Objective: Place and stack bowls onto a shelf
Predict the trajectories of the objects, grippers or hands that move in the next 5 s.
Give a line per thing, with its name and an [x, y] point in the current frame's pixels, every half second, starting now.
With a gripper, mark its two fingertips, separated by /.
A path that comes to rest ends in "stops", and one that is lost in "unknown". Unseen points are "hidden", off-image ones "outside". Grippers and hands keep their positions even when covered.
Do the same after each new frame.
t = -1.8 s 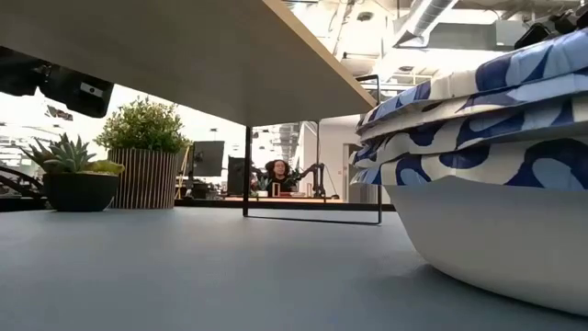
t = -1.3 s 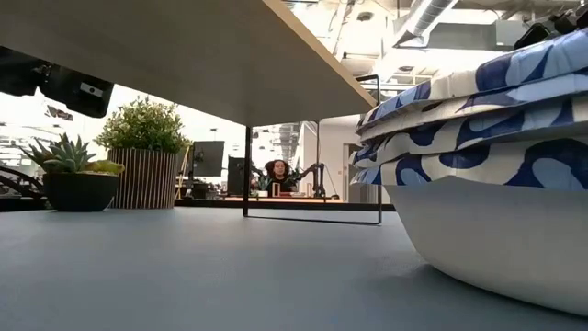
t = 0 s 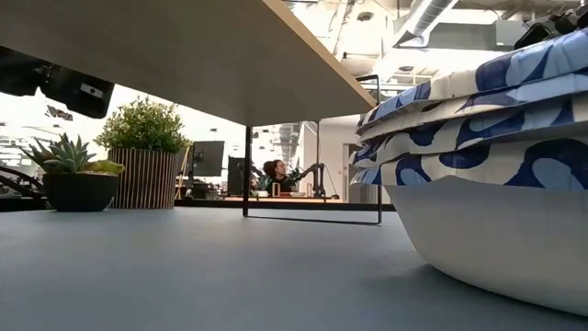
robot's left gripper: [92, 53]/[67, 36] [145, 37]/[140, 16] [152, 52]/[149, 33] [148, 10]/outside outside outside outside outside outside stops
robot's right gripper: [481, 72]/[467, 88] [477, 66]/[467, 89] [473, 66]/[467, 92] outside/[476, 8] outside outside outside outside outside outside outside

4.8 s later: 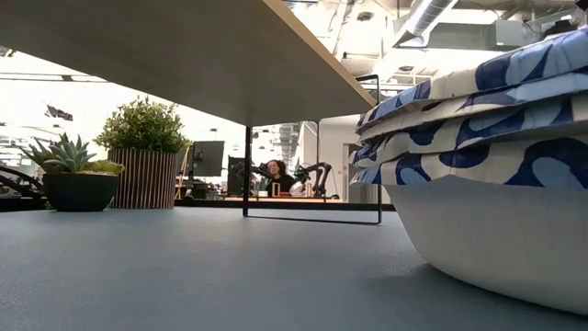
blue-patterned paper bowl: [519, 143] [509, 133] [505, 128] [513, 133] [523, 125] [519, 99] hidden hidden hidden hidden hidden
blue-patterned paper bowl: [519, 170] [509, 164] [505, 160] [513, 165] [524, 172] stops
blue-patterned paper bowl: [516, 193] [508, 190] [504, 189] [510, 191] [521, 193] stops
blue-patterned paper bowl: [514, 222] [507, 223] [503, 224] [508, 223] [519, 221] stops

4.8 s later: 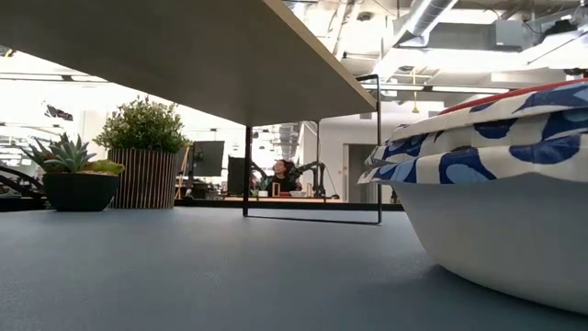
robot's right gripper: outside outside outside outside outside outside/[317, 11] outside outside outside outside outside

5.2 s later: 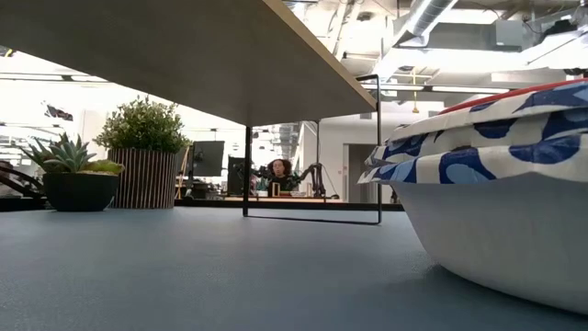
blue-patterned paper bowl: [526, 171] [526, 171] [526, 171] [526, 171] [526, 171] [526, 171] [525, 170] [523, 160] [524, 146] hidden hidden

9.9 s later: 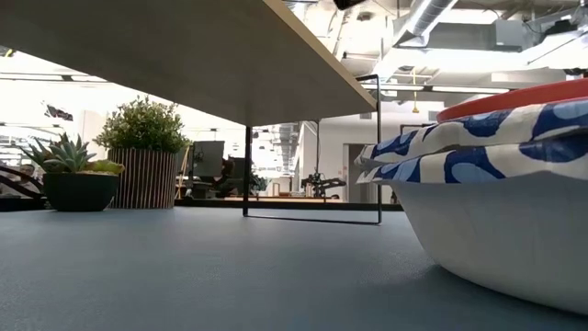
blue-patterned paper bowl: [521, 190] [521, 190] [521, 190] [521, 190] [521, 190] [521, 190] [521, 190] [518, 190] [511, 189] [504, 188] [500, 188]
blue-patterned paper bowl: [520, 221] [520, 221] [520, 221] [520, 221] [520, 221] [520, 221] [520, 221] [517, 221] [511, 222] [504, 223] [500, 223]

